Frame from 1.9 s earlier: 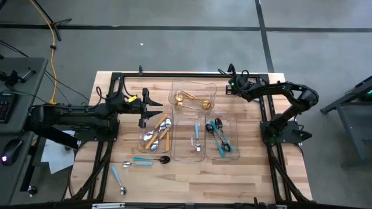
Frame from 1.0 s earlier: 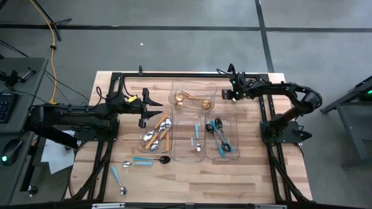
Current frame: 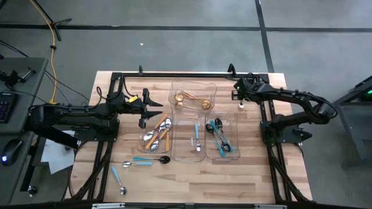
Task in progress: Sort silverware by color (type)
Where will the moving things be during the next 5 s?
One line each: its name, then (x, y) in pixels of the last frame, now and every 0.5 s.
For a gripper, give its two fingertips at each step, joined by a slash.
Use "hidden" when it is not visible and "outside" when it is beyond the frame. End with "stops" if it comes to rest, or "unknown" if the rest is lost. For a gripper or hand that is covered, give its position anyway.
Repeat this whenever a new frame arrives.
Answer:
light blue handled silver spoon: (241, 96) (241, 96) (241, 97) (241, 97) (237, 89) (209, 84) (200, 92) (194, 109) (190, 132) (186, 135) (185, 132)
robot's right gripper: (242, 95)/(248, 95) (240, 99)/(246, 98) (242, 99)/(242, 99) (241, 99)/(242, 99) (240, 88)/(240, 88) (210, 85)/(210, 85) (195, 93)/(195, 93) (193, 114)/(193, 114) (191, 137)/(190, 137) (188, 137)/(188, 137) (186, 133)/(186, 132)

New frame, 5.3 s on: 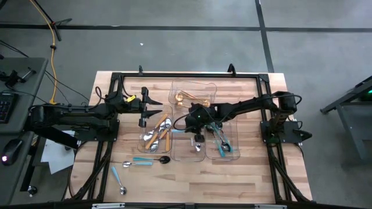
light blue handled silver spoon: (184, 131) (186, 134) (187, 138) stops
robot's left gripper: (163, 105)/(162, 110) (163, 105)/(162, 110) (162, 104)/(162, 110) (161, 103)/(160, 109) (161, 103)/(160, 109) (161, 102)/(160, 108) (155, 134)/(151, 139) (143, 167)/(139, 173) (128, 175)/(125, 180) (121, 182)/(116, 186) (122, 180)/(117, 183)
robot's right gripper: (185, 132)/(185, 131) (185, 131)/(184, 127) (191, 118)/(191, 113) (208, 100)/(210, 96) (211, 93)/(213, 89) (211, 94)/(213, 90) (211, 95)/(213, 91) (211, 99)/(213, 95) stops

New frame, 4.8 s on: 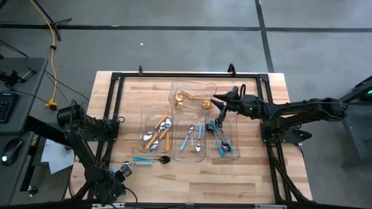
light blue handled silver spoon: (119, 181) hidden hidden (155, 143) (158, 122) (167, 105) (167, 105) (175, 116) (182, 127) (186, 136) (185, 138)
robot's left gripper: (121, 180)/(116, 184) (121, 180)/(120, 181) (122, 183)/(122, 183) (153, 162)/(153, 162) (164, 122)/(164, 123) (170, 104)/(170, 104) (170, 106)/(170, 106) (171, 108)/(171, 108) (187, 126)/(187, 126) (187, 139)/(187, 139) (187, 139)/(187, 140)
robot's right gripper: (211, 99)/(213, 96) (211, 99)/(213, 96) (211, 99)/(213, 96) (211, 99)/(213, 96) (211, 98)/(213, 94) (206, 102)/(207, 98) (202, 103)/(203, 98) stops

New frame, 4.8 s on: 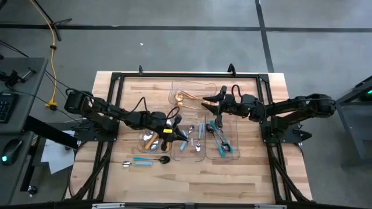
robot's left gripper: (187, 139)/(187, 140) (187, 137)/(186, 140) (185, 132)/(183, 137) (161, 116)/(160, 122) (153, 109)/(153, 115) (153, 109)/(153, 115) (153, 109)/(153, 115) (155, 111)/(155, 117) (152, 141)/(150, 147) (141, 173)/(138, 178) (132, 164)/(131, 168)

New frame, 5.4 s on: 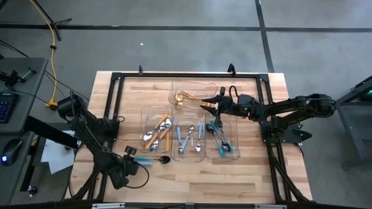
light blue handled silver spoon: (137, 164) (137, 164) (136, 167) (136, 171) (144, 169) (158, 128) (165, 110) (172, 109) (183, 110) (187, 110) (186, 109)
robot's left gripper: (133, 165)/(132, 168) (133, 164)/(132, 167) (133, 165)/(132, 168) (130, 169)/(130, 169) (145, 170)/(145, 170) (165, 128)/(165, 128) (167, 109)/(167, 109) (172, 108)/(172, 108) (187, 112)/(187, 112) stops
robot's right gripper: (200, 105)/(201, 101) (200, 105)/(201, 101) (200, 105)/(201, 101) (200, 105)/(201, 101) (200, 105)/(201, 101) (201, 105)/(201, 100) (201, 103)/(202, 98) (201, 105)/(201, 100) (194, 108)/(194, 103) (186, 113)/(186, 108) (184, 114)/(184, 109)

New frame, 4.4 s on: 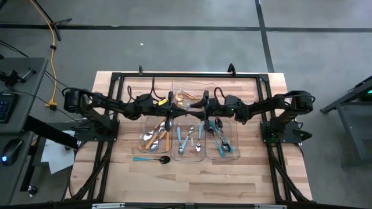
light blue handled silver spoon: (187, 110) (186, 109) (186, 109) (188, 110) (189, 119) (189, 132) (190, 137) (192, 142) (192, 145) (192, 146) (191, 148)
robot's left gripper: (188, 112)/(188, 112) (188, 112)/(188, 112) (187, 112)/(187, 112) (185, 112)/(185, 115) (171, 107)/(171, 111) (170, 103)/(170, 107) (167, 102)/(167, 106) stops
robot's right gripper: (187, 112)/(188, 107) (183, 114)/(183, 109) (184, 111)/(184, 108) (185, 109)/(185, 109) (187, 117)/(187, 116) (186, 133)/(186, 133) (188, 142)/(188, 141) (189, 143)/(188, 142) stops

